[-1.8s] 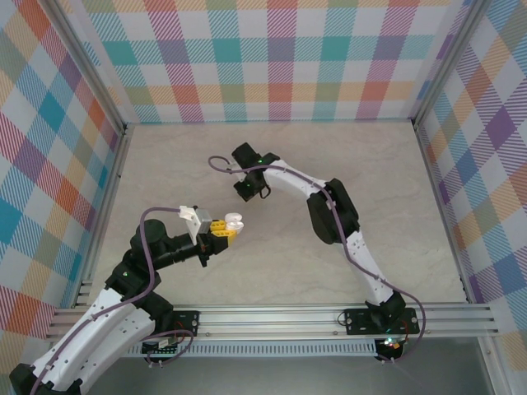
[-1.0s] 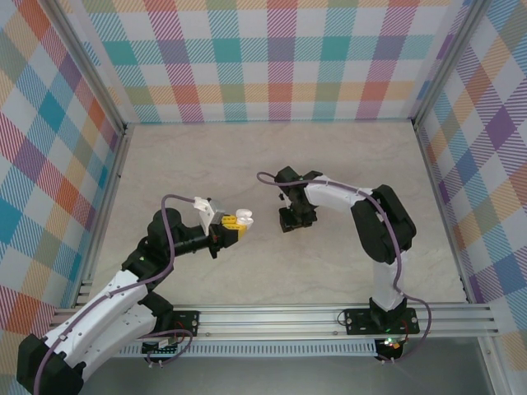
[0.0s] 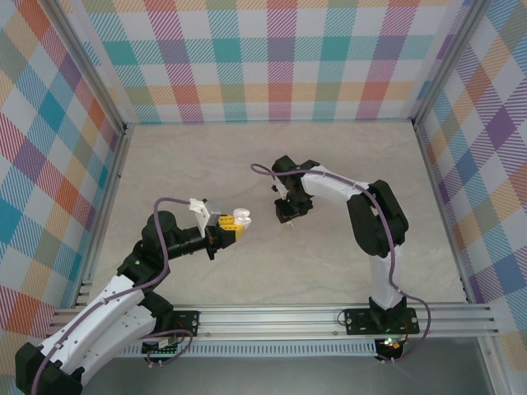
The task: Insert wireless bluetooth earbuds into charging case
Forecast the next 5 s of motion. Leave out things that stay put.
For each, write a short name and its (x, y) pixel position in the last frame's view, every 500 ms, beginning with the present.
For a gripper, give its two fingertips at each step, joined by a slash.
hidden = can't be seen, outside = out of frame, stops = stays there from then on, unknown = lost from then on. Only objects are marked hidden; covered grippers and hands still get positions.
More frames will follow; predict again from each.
white earbud charging case: (241, 218) (241, 218) (241, 218) (242, 215) (244, 212) (252, 209) (258, 204) (256, 198) (253, 193) stops
white wireless earbud: (291, 223) (292, 223) (293, 223) (294, 216) hidden (271, 190) (262, 193) (256, 191) stops
robot's left gripper: (240, 223)/(242, 225) (240, 224)/(241, 226) (240, 223)/(241, 226) (241, 220)/(242, 223) (243, 214)/(245, 217) (252, 213)/(254, 216) (259, 207)/(261, 210) (258, 201)/(259, 204) (255, 195)/(257, 198) stops
robot's right gripper: (286, 220)/(294, 216) (288, 221)/(294, 218) (289, 221)/(293, 219) (291, 211)/(295, 210) (294, 190)/(297, 189) (282, 179)/(284, 178) (263, 180)/(265, 179) (259, 180)/(261, 178) (259, 182)/(261, 180) (256, 183)/(258, 182) (254, 184)/(256, 182)

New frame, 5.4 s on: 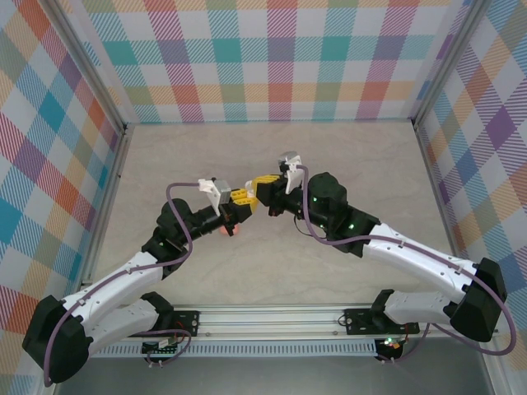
white earbud charging case: (252, 191) (251, 189) (251, 186) (251, 184) (251, 185) (249, 184) (258, 193) (267, 203) (270, 216) (269, 227) (270, 228)
white wireless earbud: (253, 191) hidden hidden hidden hidden (247, 184) (258, 195) (269, 205) (273, 218) (278, 231) (292, 236)
robot's left gripper: (254, 194)/(256, 197) (253, 191)/(255, 194) (253, 189)/(255, 192) (254, 189)/(256, 191) (254, 188)/(257, 191) (253, 187)/(256, 189) (257, 195)/(259, 197) (268, 205)/(270, 208) (273, 221)/(274, 224) (270, 231)/(272, 233) (274, 227)/(275, 230)
robot's right gripper: (256, 181)/(258, 180) (256, 177)/(259, 176) (256, 172)/(258, 171) (256, 175)/(259, 174) (254, 176)/(256, 175) (254, 177)/(256, 176) (272, 181)/(275, 179) (281, 181)/(291, 175) (299, 200)/(308, 202) (290, 213)/(298, 215) (298, 217)/(305, 218)

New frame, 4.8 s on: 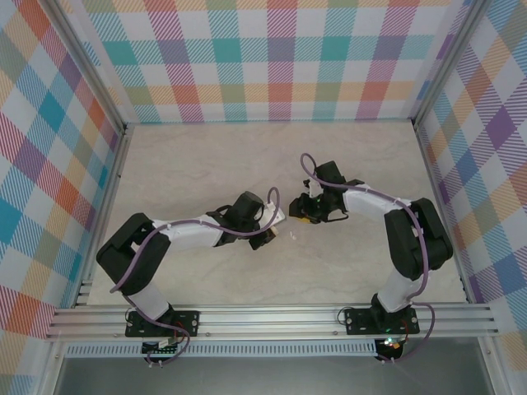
white earbud charging case: (272, 229) (268, 226) (262, 228) (260, 228) (260, 227) (259, 227) (260, 228) (260, 232) (263, 229) (267, 218) (267, 211)
white wireless earbud: (292, 236) (292, 236) hidden hidden (293, 231) hidden (293, 232) (295, 231) hidden hidden (271, 206)
robot's left gripper: (273, 230)/(274, 233) (270, 227)/(271, 230) (262, 229)/(263, 232) (259, 228)/(260, 231) (259, 227)/(260, 230) (258, 228)/(260, 231) (258, 230)/(260, 232) (259, 235)/(260, 238) (262, 232)/(264, 235) (266, 221)/(267, 224) (267, 213)/(269, 216)
robot's right gripper: (291, 216)/(299, 218) (298, 229)/(303, 230) (289, 243)/(293, 244) (296, 227)/(301, 227) (293, 229)/(301, 230) (293, 230)/(302, 232) (294, 230)/(301, 231) (296, 229)/(300, 229) (294, 204)/(296, 203) (281, 200)/(284, 198) (276, 200)/(278, 198)

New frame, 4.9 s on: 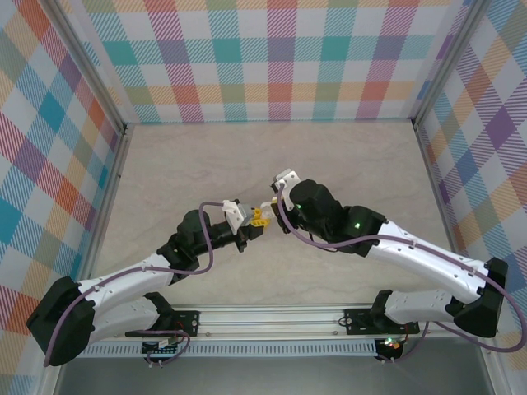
white earbud charging case: (268, 211) (267, 209) (266, 207) (266, 207) (265, 207) (264, 208) (264, 209) (264, 207) (263, 207) (262, 204) (262, 202)
robot's left gripper: (267, 214)/(268, 217) (267, 212)/(269, 215) (266, 209)/(268, 212) (266, 211)/(268, 214) (266, 210)/(268, 212) (267, 210)/(268, 212) (266, 211)/(268, 214) (265, 209)/(267, 212) (264, 209)/(266, 212) (263, 208)/(265, 211) (263, 204)/(265, 207)
robot's right gripper: (277, 201)/(279, 199) (273, 198)/(275, 196) (271, 200)/(273, 198) (270, 203)/(272, 201) (270, 201)/(272, 199) (268, 203)/(269, 201) (268, 206)/(270, 203) (271, 202)/(273, 201) (269, 203)/(270, 201) (266, 207)/(269, 203) (260, 209)/(272, 196)

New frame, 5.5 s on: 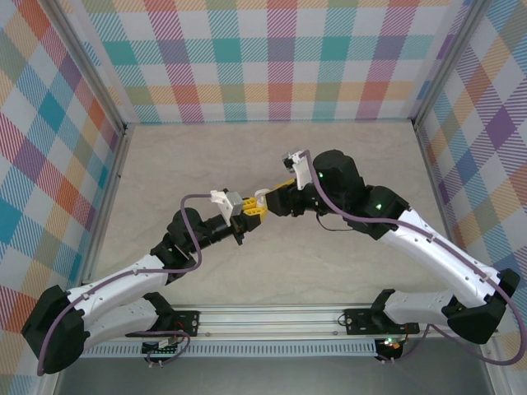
white earbud charging case: (262, 199) (263, 204) (264, 209) (265, 210) (266, 211) (267, 211) (267, 211) (268, 211) (268, 212) (270, 214) (270, 218)
white wireless earbud: (261, 202) (262, 207) (263, 212) (264, 212) (265, 213) (266, 213) (267, 213) hidden hidden hidden (268, 218)
robot's left gripper: (263, 203)/(265, 206) (263, 206)/(265, 209) (266, 212)/(268, 215) (266, 213)/(268, 216) (267, 214)/(268, 217) (269, 217)/(270, 221) (268, 214)/(269, 218) (269, 213)/(270, 217) (269, 214)/(270, 217) (270, 218)/(271, 222) (270, 220)/(271, 223)
robot's right gripper: (267, 195)/(279, 188) (271, 195)/(280, 190) (266, 210)/(272, 205) (268, 209)/(273, 204) (269, 211)/(272, 208) (276, 214)/(278, 210) (275, 210)/(281, 201) (267, 213)/(275, 207) (271, 210)/(275, 207) (275, 215)/(276, 212) (275, 217)/(275, 214)

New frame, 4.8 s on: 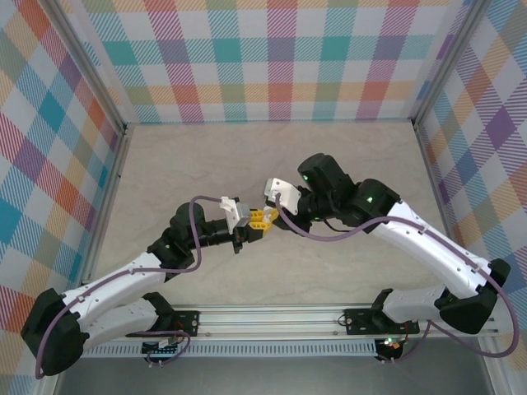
robot's right gripper: (275, 216)/(275, 213) (275, 220)/(275, 216) (275, 223)/(275, 218) (272, 221)/(272, 214) (275, 199)/(281, 184) (278, 208)/(286, 200) (271, 216)/(281, 211) (269, 213)/(277, 211) (269, 213)/(273, 212) (271, 213)/(272, 211) (283, 209)/(284, 208)

